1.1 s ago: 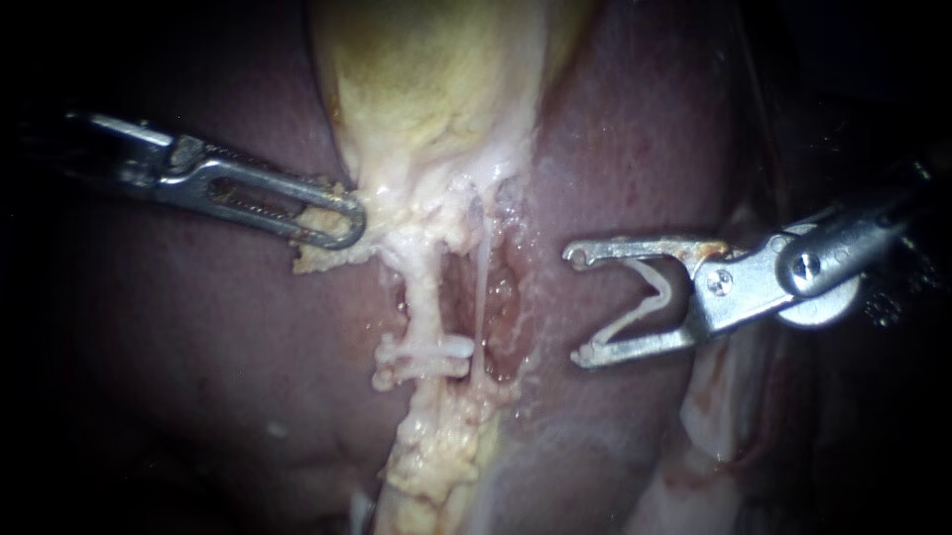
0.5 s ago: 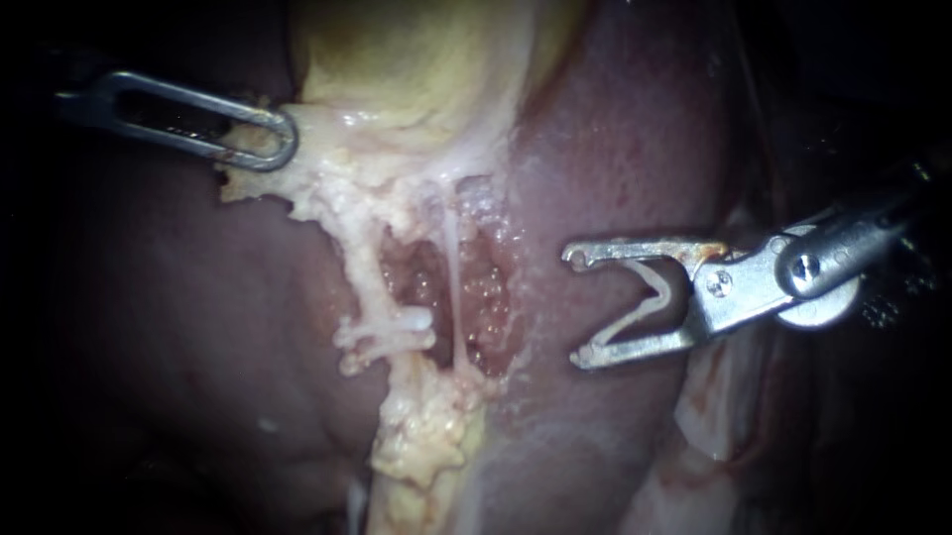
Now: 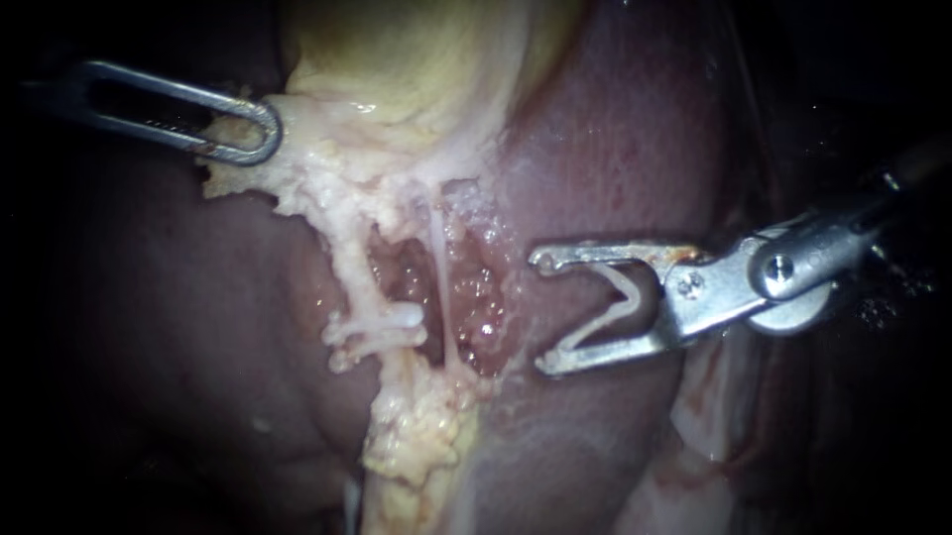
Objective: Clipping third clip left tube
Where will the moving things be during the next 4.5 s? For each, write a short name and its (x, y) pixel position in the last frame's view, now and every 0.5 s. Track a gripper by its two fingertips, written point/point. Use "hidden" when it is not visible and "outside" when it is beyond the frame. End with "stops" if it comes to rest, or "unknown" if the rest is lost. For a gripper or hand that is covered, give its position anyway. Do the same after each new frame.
white surgical clip: (599, 306) (489, 299) (483, 299) (436, 299) (367, 309) (344, 291) (359, 281) (354, 281) stops
left gripper: (280, 132)/(274, 144) (286, 138)/(280, 149) (287, 140)/(281, 150) (289, 141)/(283, 152) (290, 143)/(284, 153) (292, 146)/(286, 156) stops
right gripper: (531, 259)/(537, 366) (433, 259)/(430, 354) (428, 257)/(424, 345) (375, 259)/(378, 346) (305, 273)/(315, 363) (280, 254)/(283, 337) (295, 244)/(290, 322) (290, 255)/(287, 310) (285, 265)/(284, 297) (283, 272)/(283, 290)

